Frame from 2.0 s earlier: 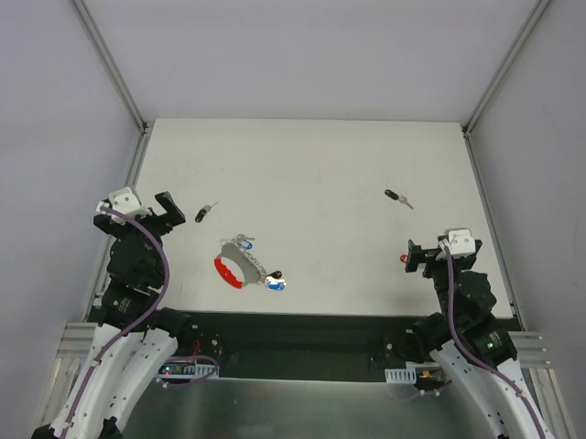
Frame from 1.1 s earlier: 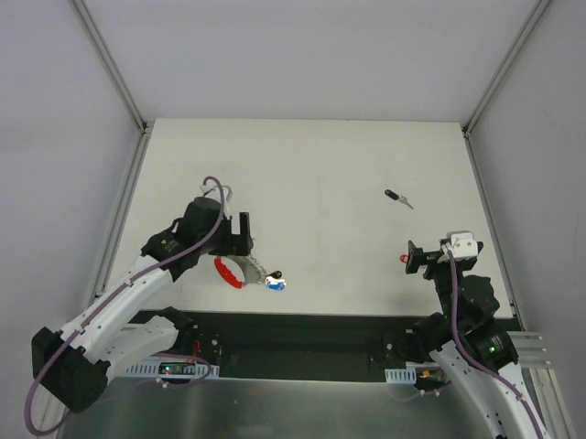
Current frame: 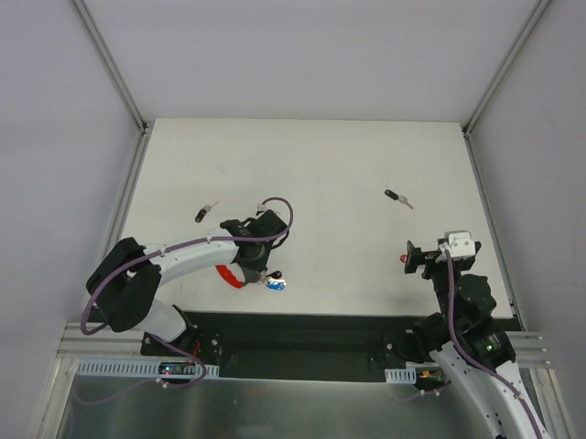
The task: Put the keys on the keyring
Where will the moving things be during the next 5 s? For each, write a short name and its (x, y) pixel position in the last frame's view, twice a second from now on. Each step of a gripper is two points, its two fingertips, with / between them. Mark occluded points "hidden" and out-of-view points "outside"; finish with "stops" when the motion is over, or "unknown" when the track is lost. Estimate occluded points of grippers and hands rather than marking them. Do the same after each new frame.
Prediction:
red-handled metal keyring with tagged keys: (242, 265) (242, 265) (242, 265) (242, 265) (242, 265) (242, 265) (249, 262) (259, 257) (272, 257) (279, 272) (289, 281)
robot's left gripper: (256, 263)/(256, 264) (252, 263)/(253, 263) (252, 261)/(256, 262) (254, 261)/(254, 261) (255, 264)/(255, 264) (254, 264)/(255, 264) (254, 264)/(254, 264) (261, 257)/(261, 257) (270, 239)/(270, 239) (279, 255)/(279, 255) (290, 267)/(290, 267)
robot's right gripper: (410, 241)/(447, 237) (410, 241)/(447, 237) (410, 241)/(447, 237) (410, 241)/(447, 237) (410, 241)/(447, 237) (410, 241)/(447, 237) (410, 241)/(447, 237) (405, 242)/(443, 232) (354, 243)/(378, 222) (331, 237)/(349, 216) (308, 253)/(317, 237)

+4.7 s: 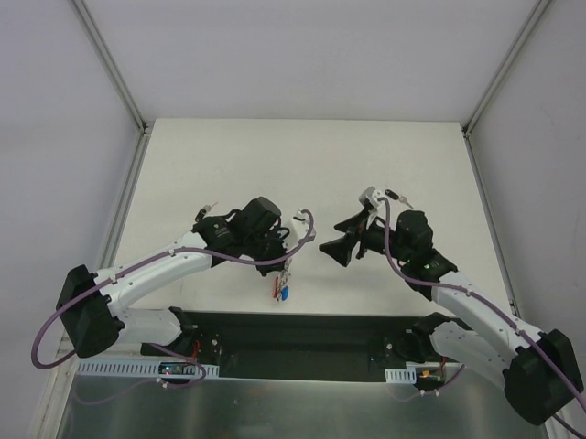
red-handled metal keyring with tagged keys: (282, 281) (295, 282) (296, 283) (298, 285) (292, 287) (289, 275) (294, 232) (292, 229) (290, 229) stops
robot's left gripper: (285, 265)/(285, 265) (294, 269)/(294, 269) (294, 269)/(294, 269) (294, 271)/(294, 271) (293, 271)/(293, 271) (285, 242)/(291, 255) (259, 197)/(273, 215) (263, 188)/(275, 203) (278, 203)/(282, 215) (281, 204)/(282, 210) (283, 206)/(283, 206)
robot's right gripper: (319, 246)/(334, 227) (301, 258)/(306, 247) (295, 269)/(296, 261) (292, 270)/(293, 266) (291, 270)/(291, 269) (289, 257)/(289, 257) (293, 210)/(293, 210) (289, 205)/(289, 205) (288, 209)/(287, 209) stops

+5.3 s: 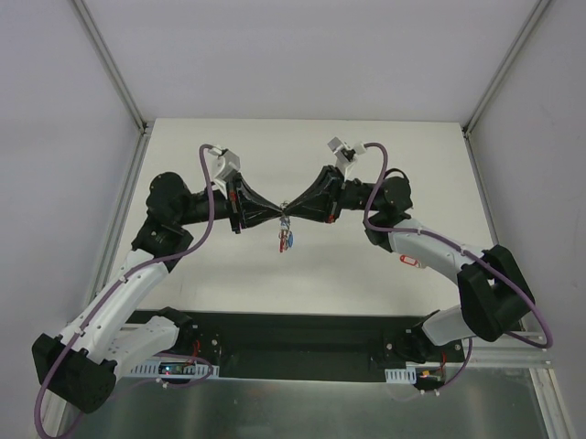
red-handled metal keyring with tagged keys: (286, 230) (280, 242) (277, 253) (277, 253) (277, 253) (277, 251) (282, 250) (283, 252) (283, 253) (283, 256) (283, 259)
robot's left gripper: (282, 207)/(282, 207) (276, 215)/(276, 215) (277, 228)/(277, 228) (278, 231)/(278, 231) (279, 228)/(279, 228) (271, 221)/(274, 231) (271, 216)/(274, 225) (278, 219)/(280, 226) (280, 226)/(281, 228) (282, 231)/(282, 232) (283, 239)/(283, 241)
robot's right gripper: (285, 209)/(285, 208) (292, 216)/(291, 204) (287, 230)/(287, 223) (280, 236)/(279, 231) (276, 237)/(276, 234) (276, 234)/(275, 234) (280, 236)/(280, 236) (280, 236)/(280, 236) (280, 236)/(280, 236) (281, 239)/(281, 239) (281, 247)/(281, 246)

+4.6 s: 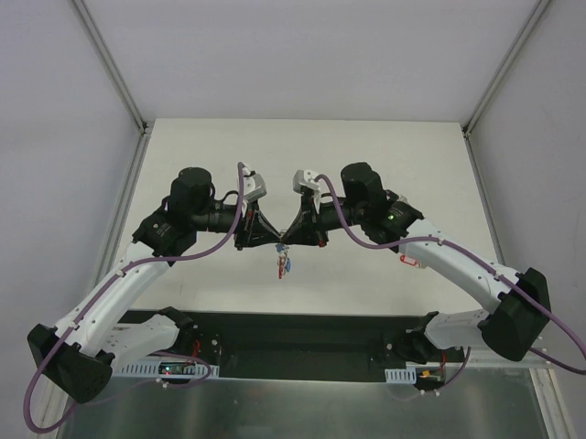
red-handled metal keyring with tagged keys: (283, 257) (283, 260) (284, 263) (284, 266) (285, 271) (286, 276) (285, 281) (290, 285) (291, 285) (288, 280) (290, 270)
robot's left gripper: (283, 235)/(283, 235) (282, 241)/(283, 243) (281, 244)/(281, 248) (280, 245)/(280, 248) (277, 245)/(277, 245) (283, 269)/(283, 269) (292, 268)/(292, 268) (297, 270)/(297, 270) (296, 271)/(296, 271) (292, 267)/(292, 267) (290, 265)/(290, 265)
robot's right gripper: (281, 241)/(281, 241) (281, 249)/(281, 248) (280, 248)/(280, 248) (277, 247)/(277, 247) (277, 247)/(277, 240) (306, 266)/(314, 246) (318, 268)/(330, 253) (312, 258)/(324, 250) (299, 256)/(311, 252) (294, 262)/(305, 257) (307, 273)/(317, 268)

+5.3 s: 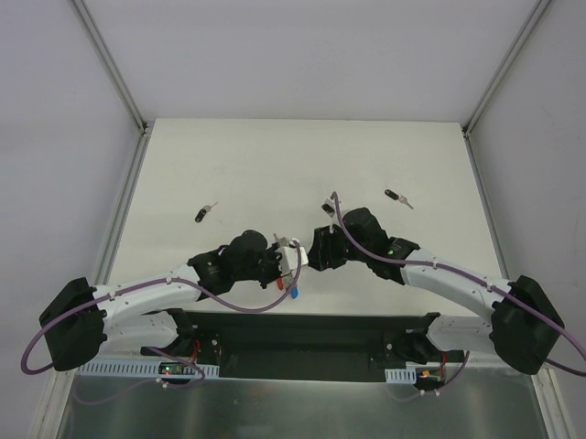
robot's right gripper: (303, 261)/(314, 257) (293, 262)/(302, 257) (301, 263)/(310, 256) (306, 266)/(312, 255) (313, 261)/(322, 247) (332, 233)/(358, 219) (389, 204)/(417, 209) (397, 195)/(419, 202) (396, 195)/(417, 201) (394, 194)/(412, 199) (396, 191)/(409, 193)

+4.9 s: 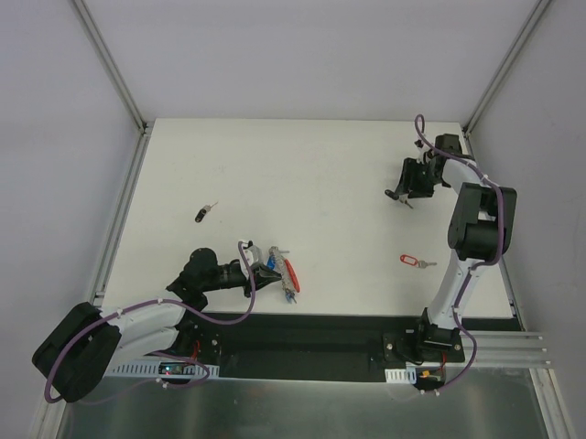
key with black tag: (398, 198) (398, 198) (397, 200) (398, 207) (405, 213) (404, 217) (377, 235) (368, 240) stops
robot's right gripper: (397, 194)/(409, 196) (394, 191)/(405, 192) (395, 195)/(400, 196) (395, 203)/(398, 203) (401, 203)/(413, 205) (399, 210)/(411, 214) (371, 224)/(384, 226) (366, 238)/(378, 240) (349, 243)/(362, 245) (336, 224)/(349, 222) (363, 241)/(370, 235)

